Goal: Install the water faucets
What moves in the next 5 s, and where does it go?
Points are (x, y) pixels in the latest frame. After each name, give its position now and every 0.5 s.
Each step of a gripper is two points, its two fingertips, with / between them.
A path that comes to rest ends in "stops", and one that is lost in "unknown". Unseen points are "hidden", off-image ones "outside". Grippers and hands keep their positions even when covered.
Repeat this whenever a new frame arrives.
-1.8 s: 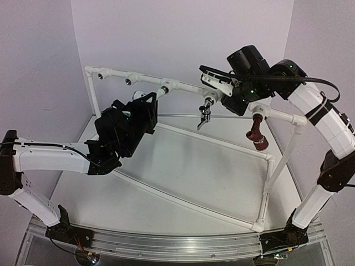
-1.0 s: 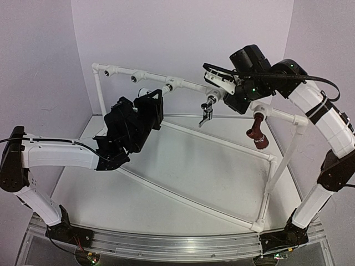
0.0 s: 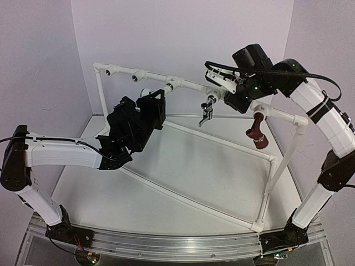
white plastic faucet: (155, 95) (156, 94) (156, 94) (157, 93) (157, 92) (158, 92) (159, 91) (160, 91) (160, 90) (162, 89) (164, 90)
left gripper: (164, 90)/(165, 98) (165, 90)/(165, 98) (166, 91)/(164, 98) (167, 91)/(164, 97) (168, 91)/(163, 97) (168, 92)/(163, 96) stops

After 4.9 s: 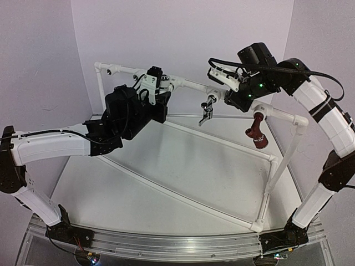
white plastic faucet: (164, 90) (165, 91) (166, 92) (167, 93) (167, 94) (168, 96) (167, 97) (166, 97) (162, 98) (153, 100) (154, 101)
white pipe frame: (200, 138) (200, 138) (200, 138) (200, 138) (200, 138) (200, 138) (199, 138) (198, 139) (196, 139) (190, 138) (190, 139)
chrome faucet: (207, 110) (207, 110) (207, 110) (207, 110) (207, 110) (207, 110) (205, 110) (202, 109) (199, 110) (191, 112) (191, 112)
dark red faucet: (257, 132) (257, 132) (257, 132) (256, 132) (256, 132) (256, 132) (253, 132) (251, 131) (248, 132) (242, 133) (242, 133)
left gripper: (170, 94)/(163, 92) (171, 94)/(163, 92) (170, 96)/(164, 91) (169, 97)/(164, 92) (168, 98)/(165, 92) (167, 99)/(165, 92) (165, 100)/(164, 92) (164, 100)/(164, 93) (159, 101)/(159, 93) (153, 106)/(150, 98) (154, 111)/(147, 105)
right gripper: (226, 101)/(231, 95) (226, 101)/(231, 95) (225, 101)/(231, 95) (225, 101)/(231, 95) (225, 101)/(230, 95) (225, 101)/(230, 95) (223, 101)/(228, 95) (220, 101)/(226, 95) (217, 101)/(223, 95) (210, 102)/(216, 95) (210, 102)/(215, 95)

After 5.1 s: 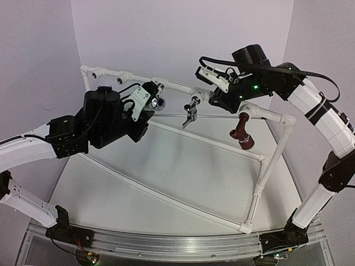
white plastic faucet: (154, 101) (141, 95) (141, 106) (142, 118) (118, 117) (115, 121) (117, 125) (123, 129) (132, 113) (132, 112) (126, 112)
chrome faucet: (191, 112) (206, 112) (207, 112) (207, 112) (207, 112) hidden hidden hidden (207, 112) stops
dark red faucet: (242, 133) (259, 132) (260, 132) (260, 132) hidden (260, 132) stops
left gripper: (154, 112)/(147, 106) (153, 113)/(144, 110) (153, 125)/(146, 121) (154, 137)/(147, 132) (132, 140)/(128, 136) (130, 145)/(127, 141) (130, 149)/(127, 145) (124, 140)/(122, 137) (123, 127)/(130, 129) (130, 120)/(129, 123) (130, 118)/(127, 118)
right gripper: (210, 102)/(215, 95) (222, 103)/(227, 93) (220, 95)/(224, 86) (218, 85)/(220, 79) (145, 152)/(145, 149) (123, 129)/(124, 127) (122, 119)/(124, 118) (126, 126)/(128, 125) (134, 112)/(137, 111) (134, 110)/(137, 109) (131, 112)/(133, 111)

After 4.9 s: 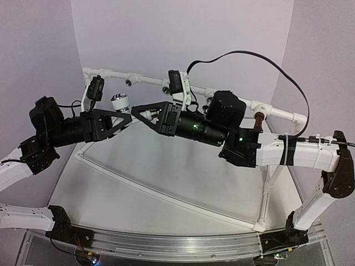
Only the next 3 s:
white plastic faucet: (128, 112) (113, 108) (102, 116) (103, 124) (109, 125) (114, 119) (119, 112)
left gripper: (131, 119)/(129, 119) (118, 113)/(115, 113) (108, 120)/(104, 119) (109, 128)/(104, 126) (114, 130)/(110, 128) (120, 124)/(115, 122) (125, 116)/(120, 115)
right gripper: (131, 111)/(134, 110) (129, 120)/(131, 119) (143, 182)/(146, 178) (172, 216)/(176, 209) (171, 208)/(176, 199) (162, 203)/(167, 195) (162, 201)/(166, 194)

